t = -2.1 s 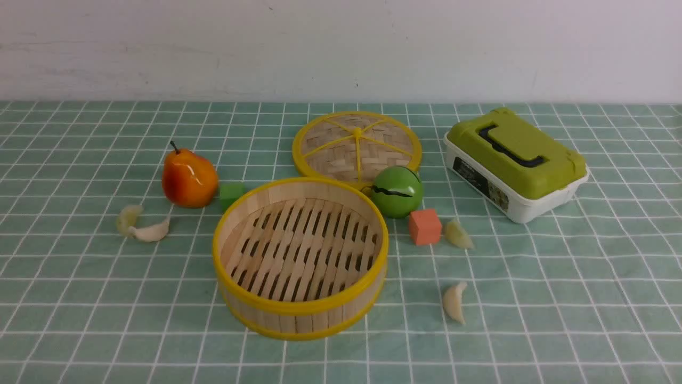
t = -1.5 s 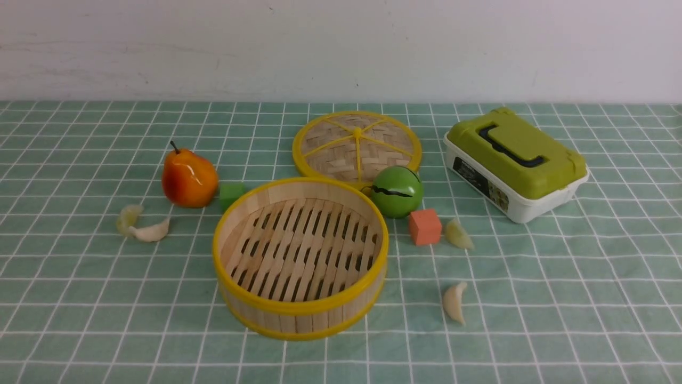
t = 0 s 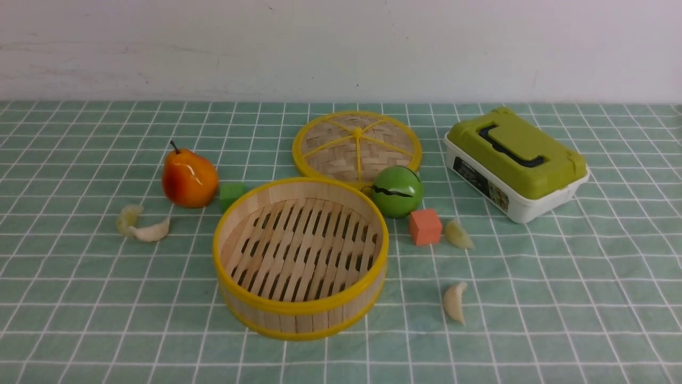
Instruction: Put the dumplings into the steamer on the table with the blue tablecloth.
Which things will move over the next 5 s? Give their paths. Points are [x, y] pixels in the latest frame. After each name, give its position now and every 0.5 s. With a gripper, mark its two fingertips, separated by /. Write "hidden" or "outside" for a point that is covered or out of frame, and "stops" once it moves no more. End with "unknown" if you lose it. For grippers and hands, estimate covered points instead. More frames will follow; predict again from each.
pale green dumpling: [128, 219] [128, 219] [128, 219] [128, 219] [128, 219] [128, 219] [128, 219] [128, 219] [124, 221] [171, 218] [244, 212]
robot's left gripper: outside outside outside outside outside outside [90, 230]/[90, 230] [82, 173]/[112, 165] [104, 217]/[133, 212] [126, 220]/[141, 218] [190, 159]/[206, 156]
robot's right gripper: outside outside outside outside outside outside [651, 315]/[653, 315] [562, 344]/[564, 343] [549, 340]/[553, 338] stops

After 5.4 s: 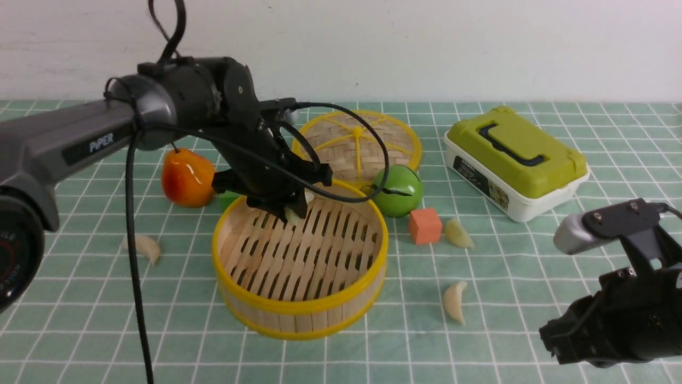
pale green dumpling: [297, 208] [290, 228] stops
pale green dumpling: [458, 235] [458, 235] [458, 235] [458, 235] [462, 232] [447, 197] [359, 214] [341, 231] [342, 236] stops
robot's left gripper: [294, 211]/[309, 210] [274, 223]/[312, 221] [234, 95]/[272, 91] [104, 250]/[140, 252] [108, 292]/[136, 293] [107, 290]/[135, 291] [115, 285]/[143, 284] [111, 260]/[139, 251] [92, 260]/[135, 240] [110, 257]/[148, 238] [120, 251]/[152, 236]
robot's right gripper: [544, 339]/[553, 336] [540, 337]/[552, 333] [479, 223]/[507, 213] [443, 233]/[464, 223] [460, 224]/[460, 224] [460, 187]/[461, 187] [341, 197]/[342, 197] [331, 211]/[346, 210] [354, 188]/[377, 173] [344, 227]/[365, 207] [326, 235]/[343, 225]

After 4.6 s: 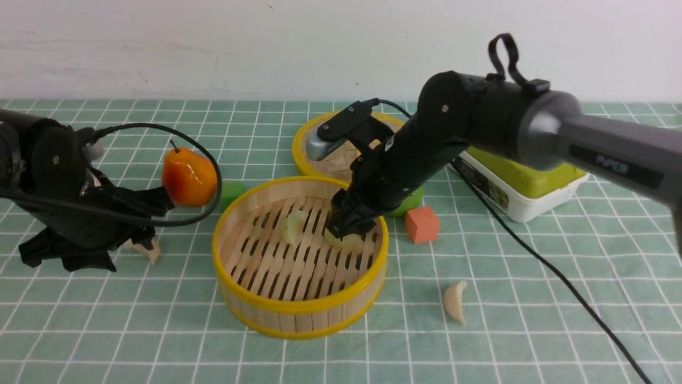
white dumpling: [143, 246] [143, 246] [143, 246] [143, 246] [145, 247] [154, 237] [184, 208] [273, 258] [279, 260] stops
pale green dumpling: [342, 237] [345, 236] [329, 227] stops
white dumpling: [454, 302] [454, 302] [454, 302] [454, 302] [454, 302] [454, 302] [454, 302] [454, 302] [454, 302] [456, 302] [446, 284]
robot's left gripper: [114, 257]/[151, 240] [121, 250]/[153, 235] [127, 241]/[157, 225] [108, 229]/[142, 210] [146, 253]/[178, 237] [152, 251]/[167, 245] [207, 193]/[225, 190] [278, 257]/[296, 258] [268, 219]/[305, 218] [99, 125]/[137, 124] outside
robot's right gripper: [333, 230]/[354, 210] [327, 228]/[339, 224] [317, 211]/[343, 211] [387, 110]/[435, 94] [495, 292]/[546, 271] [512, 317]/[564, 296] [511, 306]/[562, 283] [509, 304]/[560, 282] [484, 327]/[534, 312] [436, 286]/[473, 283] [451, 285]/[468, 283]

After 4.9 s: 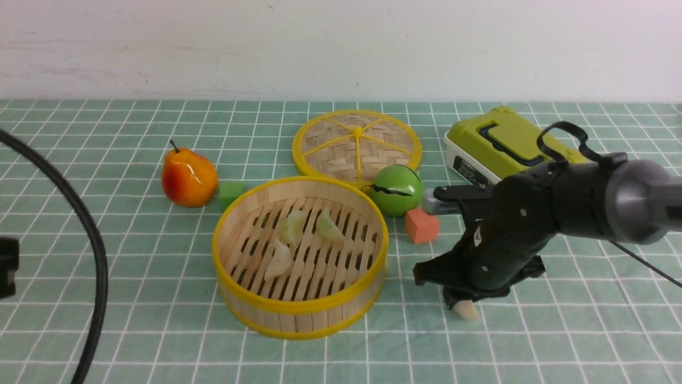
white dumpling: [462, 304] [379, 204] [325, 259] stops
robot's left gripper: outside/[8, 249] outside outside stops
robot's right gripper: [446, 296]/[462, 295] [361, 190]/[378, 191] [309, 252]/[329, 254] [305, 171]/[346, 172] [653, 91]/[654, 91] [601, 303]/[601, 302] outside outside outside stops

